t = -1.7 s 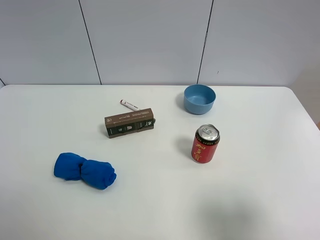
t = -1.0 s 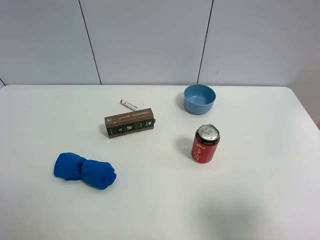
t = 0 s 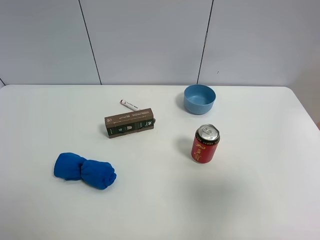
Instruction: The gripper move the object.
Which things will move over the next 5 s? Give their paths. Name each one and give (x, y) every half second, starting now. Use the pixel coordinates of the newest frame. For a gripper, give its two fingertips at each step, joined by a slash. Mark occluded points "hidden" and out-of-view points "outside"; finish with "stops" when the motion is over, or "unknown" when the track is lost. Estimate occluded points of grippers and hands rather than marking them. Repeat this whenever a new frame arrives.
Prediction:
red drink can: (206, 143) (206, 143) (206, 143) (206, 143) (206, 143) (206, 143) (206, 143) (205, 144) (205, 145) (206, 136) (206, 120)
black robot gripper: outside outside outside (202, 110)/(234, 95) (198, 126)/(227, 109) (196, 136)/(223, 117) (194, 145)/(220, 126) (196, 151)/(217, 134) (197, 154)/(215, 138) (198, 145)/(215, 129) (197, 127)/(217, 112)

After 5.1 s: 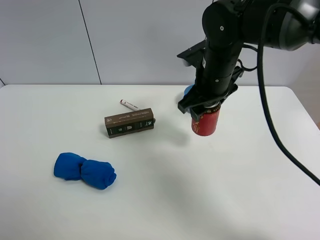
red drink can: (206, 116) (187, 106) (168, 96) (159, 92) (160, 90) (157, 91) (156, 91) stops
black robot gripper: (197, 121)/(217, 107) (180, 113)/(196, 101) (163, 104)/(176, 94) (153, 99)/(166, 90) (154, 97)/(167, 88) (151, 97)/(164, 89) (150, 98)/(163, 89) (148, 99)/(163, 90) (147, 96)/(171, 85) (155, 87)/(181, 74) (190, 65)/(223, 51)

